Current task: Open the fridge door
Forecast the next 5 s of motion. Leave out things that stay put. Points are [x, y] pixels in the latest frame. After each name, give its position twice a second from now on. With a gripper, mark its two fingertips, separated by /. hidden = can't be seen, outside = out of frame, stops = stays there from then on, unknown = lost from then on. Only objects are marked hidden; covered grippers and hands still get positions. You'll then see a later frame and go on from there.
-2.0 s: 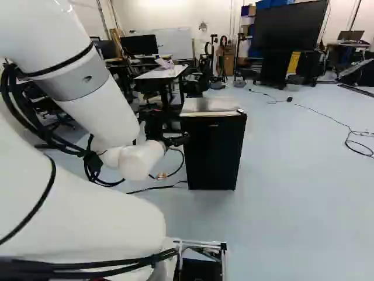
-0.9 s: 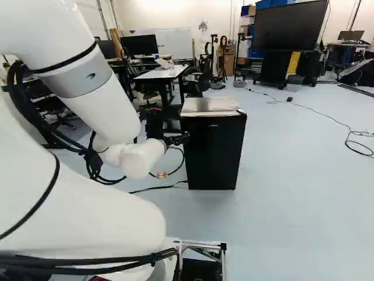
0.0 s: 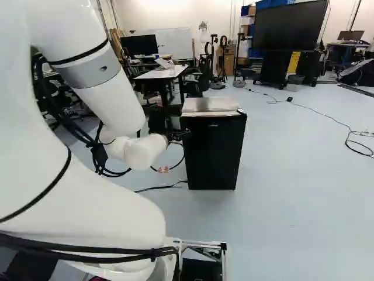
black gripper with orange fingertips: [190, 131]/[162, 125] [191, 129]/[163, 123] [190, 126]/[164, 120] [188, 124]/[163, 118] [186, 123]/[162, 117] [182, 122]/[159, 116] [179, 122]/[157, 115] [177, 122]/[156, 114] [177, 123]/[157, 113] [178, 124]/[161, 112] [179, 130]/[164, 117]

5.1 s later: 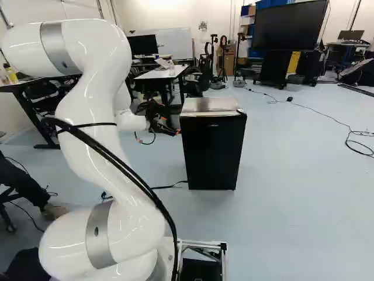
black mini fridge door: [213, 152] [213, 152] [213, 152] [213, 152] [213, 152] [215, 153] [217, 157] [220, 162] [224, 165] [231, 169] [237, 173]
black gripper with orange fingertips: [179, 131]/[165, 118] [181, 131]/[166, 118] [182, 131]/[169, 117] [185, 132]/[173, 117] [188, 133]/[178, 117] [193, 136]/[185, 119] [197, 141]/[190, 124] [201, 150]/[196, 131] [204, 160]/[203, 139] [206, 170]/[208, 147] [209, 180]/[214, 155]

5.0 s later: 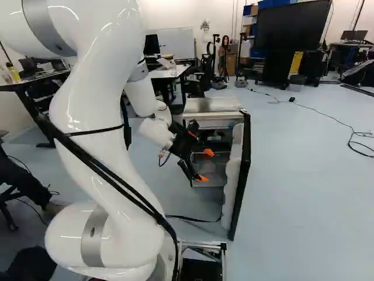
black mini fridge door: [237, 173] [244, 174] [243, 174] [243, 174] [251, 175] [260, 176] [268, 176] [271, 175] stops
black gripper with orange fingertips: [209, 180]/[214, 155] [212, 177]/[219, 155] [220, 174]/[229, 151] [229, 168]/[239, 145] [237, 164]/[249, 142] [246, 161]/[259, 140] [254, 157]/[269, 137] [252, 158]/[266, 137] [250, 158]/[260, 136] [245, 156]/[250, 133] [241, 154]/[239, 131]

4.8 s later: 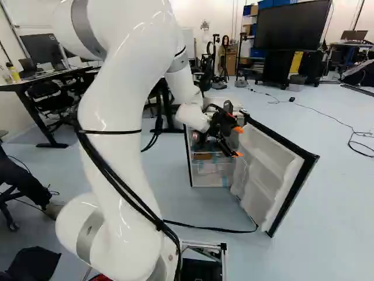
black gripper with orange fingertips: [243, 155]/[243, 132] [238, 153]/[233, 131] [237, 152]/[228, 131] [236, 150]/[223, 131] [234, 148]/[219, 129] [231, 144]/[214, 127] [225, 140]/[204, 124] [217, 137]/[189, 124] [205, 136]/[176, 126] [196, 136]/[166, 128] [191, 136]/[161, 129]

